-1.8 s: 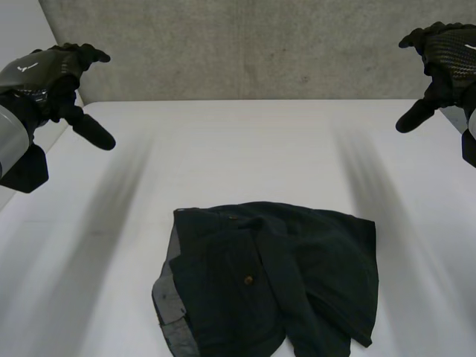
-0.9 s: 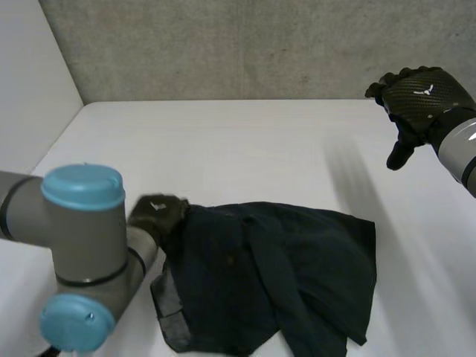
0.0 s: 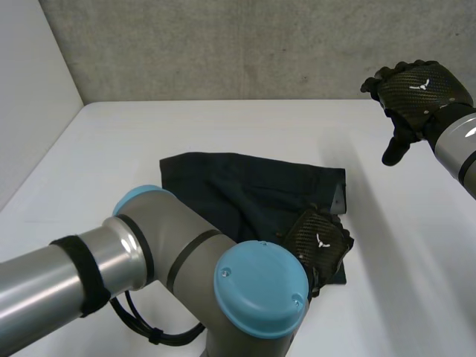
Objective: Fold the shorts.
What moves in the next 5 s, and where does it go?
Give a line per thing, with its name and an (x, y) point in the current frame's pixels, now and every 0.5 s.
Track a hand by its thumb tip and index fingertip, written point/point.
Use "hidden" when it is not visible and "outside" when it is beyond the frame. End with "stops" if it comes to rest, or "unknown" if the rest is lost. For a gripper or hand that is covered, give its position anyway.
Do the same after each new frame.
dark green shorts: (253, 213) (253, 213) (254, 222) (255, 231) (257, 239) (253, 241) (251, 238) (252, 230) (274, 192) (318, 123) (298, 167)
left robot hand: (327, 219)/(336, 217) (182, 190)/(199, 132) (169, 195)/(182, 152) (156, 201)/(166, 172) (143, 207)/(150, 192) (135, 256)/(159, 204) (149, 253)/(172, 197) (163, 219)/(181, 176) (164, 139)/(173, 123) (185, 157)/(194, 118) (217, 210)/(224, 177)
right robot hand: (388, 161)/(363, 90) (358, 233)/(327, 168) (355, 232)/(324, 167) (351, 230)/(321, 166) (348, 229)/(318, 165) (321, 230)/(306, 201) (313, 199)/(300, 180) (311, 160)/(297, 143) (313, 113)/(301, 96) (309, 55)/(297, 39) (283, 98)/(269, 82)

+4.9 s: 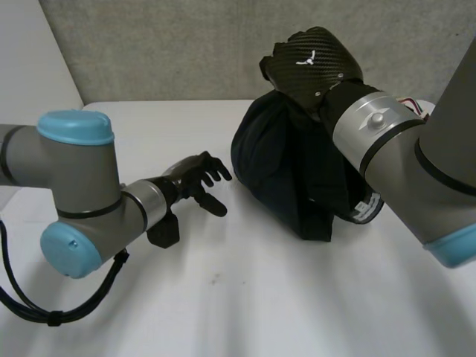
dark green shorts: (303, 164) (281, 183) (259, 202) (237, 204) (216, 136) (223, 182) (224, 197) (224, 197) (224, 197) (224, 196) (221, 193)
left robot hand: (222, 213)/(229, 178) (196, 197)/(202, 172) (169, 182)/(175, 166) (148, 164)/(155, 154) (152, 136)/(161, 122) (163, 225)/(174, 205) (130, 258)/(144, 214) (122, 253)/(137, 209) (129, 245)/(144, 208) (153, 239)/(166, 209) (145, 221)/(156, 204)
right robot hand: (281, 93)/(267, 77) (290, 119)/(276, 103) (299, 144)/(286, 128) (304, 160)/(290, 144) (289, 137)/(276, 120) (310, 217)/(294, 184) (325, 255)/(306, 210) (322, 248)/(307, 215) (318, 237)/(306, 217) (320, 233)/(308, 214) (320, 225)/(306, 203)

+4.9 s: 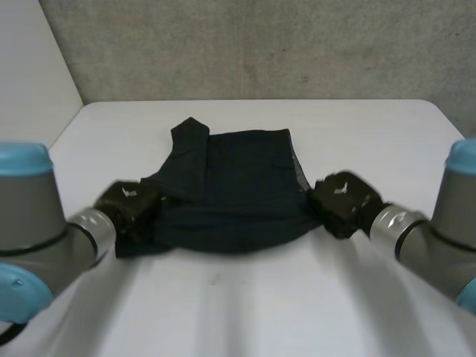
dark green shorts: (225, 190) (205, 204) (186, 218) (174, 218) (205, 229) (223, 195) (216, 119) (230, 167) (240, 228) (246, 216) (249, 200)
left robot hand: (147, 227)/(158, 210) (134, 195)/(144, 181) (121, 164)/(130, 153) (111, 145)/(120, 135) (122, 194)/(130, 183) (132, 180)/(140, 168) (134, 103)/(143, 89) (151, 207)/(165, 184) (140, 254)/(153, 231) (157, 184)/(166, 169) (171, 169)/(183, 146)
right robot hand: (324, 219)/(311, 201) (303, 247)/(285, 213) (281, 275)/(258, 224) (265, 268)/(249, 228) (315, 213)/(299, 193) (332, 172)/(317, 154) (322, 115)/(308, 99) (319, 193)/(306, 176) (338, 251)/(322, 233) (332, 200)/(317, 183) (332, 188)/(318, 160)

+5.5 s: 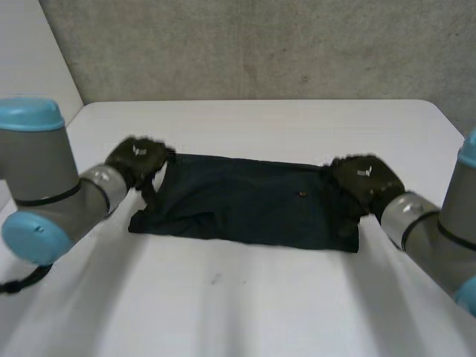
dark green shorts: (249, 203) (249, 203) (245, 206) (266, 211) (263, 214) (261, 219) (261, 219) (260, 220) (258, 222) stops
left robot hand: (153, 206)/(173, 158) (151, 206)/(161, 184) (151, 206)/(162, 190) (132, 178)/(151, 116) (146, 180)/(165, 113) (188, 168)/(206, 101) (224, 202)/(238, 156) (226, 208)/(240, 164) (206, 195)/(222, 139) (185, 182)/(203, 114) (234, 226)/(245, 171)
right robot hand: (344, 231)/(324, 178) (338, 238)/(324, 208) (340, 237)/(327, 211) (346, 230)/(335, 205) (254, 214)/(237, 182) (280, 195)/(252, 124) (322, 203)/(301, 140) (321, 208)/(300, 148) (293, 210)/(265, 151) (264, 212)/(229, 153) (296, 223)/(270, 168)

